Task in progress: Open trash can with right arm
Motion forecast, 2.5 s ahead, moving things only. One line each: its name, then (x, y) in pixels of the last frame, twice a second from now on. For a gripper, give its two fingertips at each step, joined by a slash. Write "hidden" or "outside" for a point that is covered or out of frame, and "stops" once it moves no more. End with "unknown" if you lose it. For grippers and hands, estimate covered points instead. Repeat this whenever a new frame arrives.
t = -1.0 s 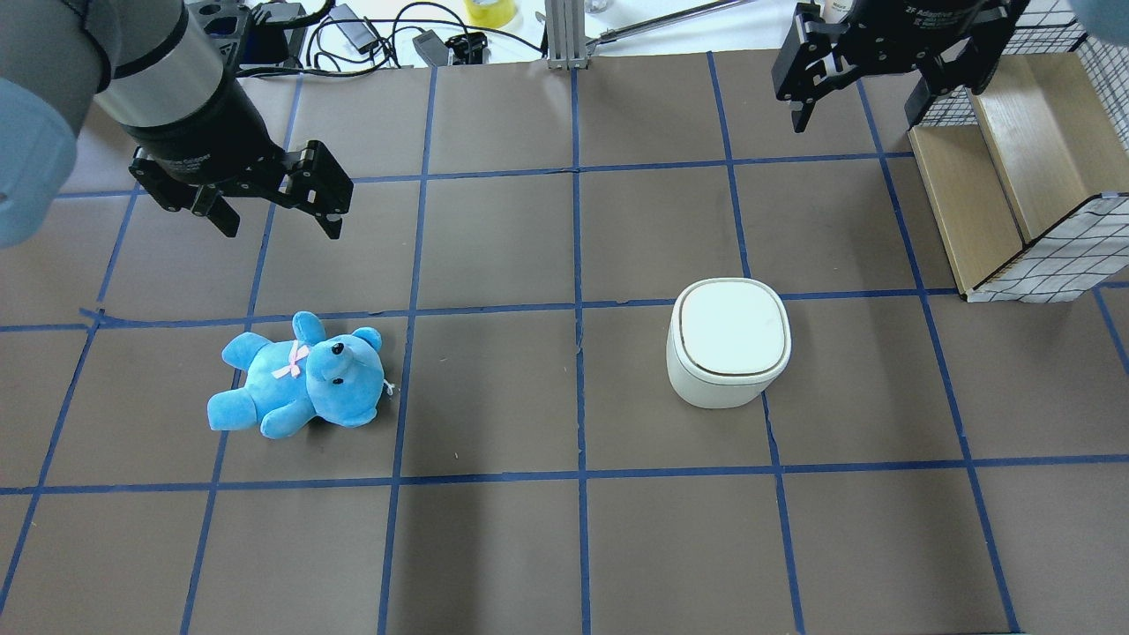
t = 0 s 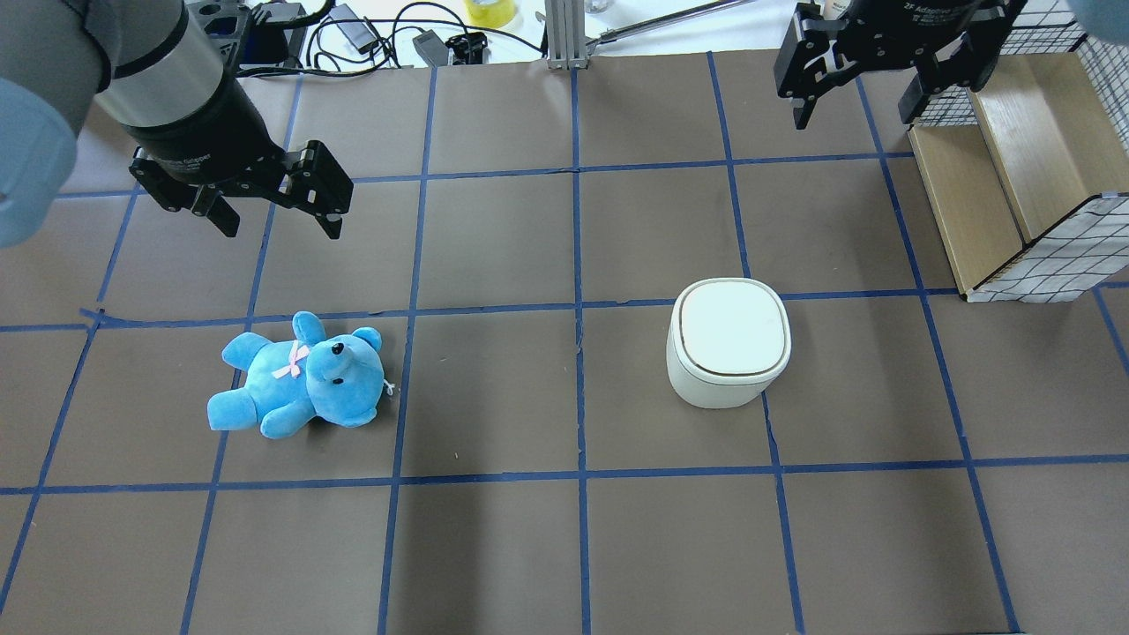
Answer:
white trash can lid: (732, 326) (732, 326) (732, 326) (732, 327) (729, 325) (714, 310)
right gripper: (801, 125)/(907, 120) (807, 171)/(839, 170) (780, 266)/(787, 266) (769, 321)/(776, 321) (768, 316)/(782, 316) (769, 249)/(820, 247)

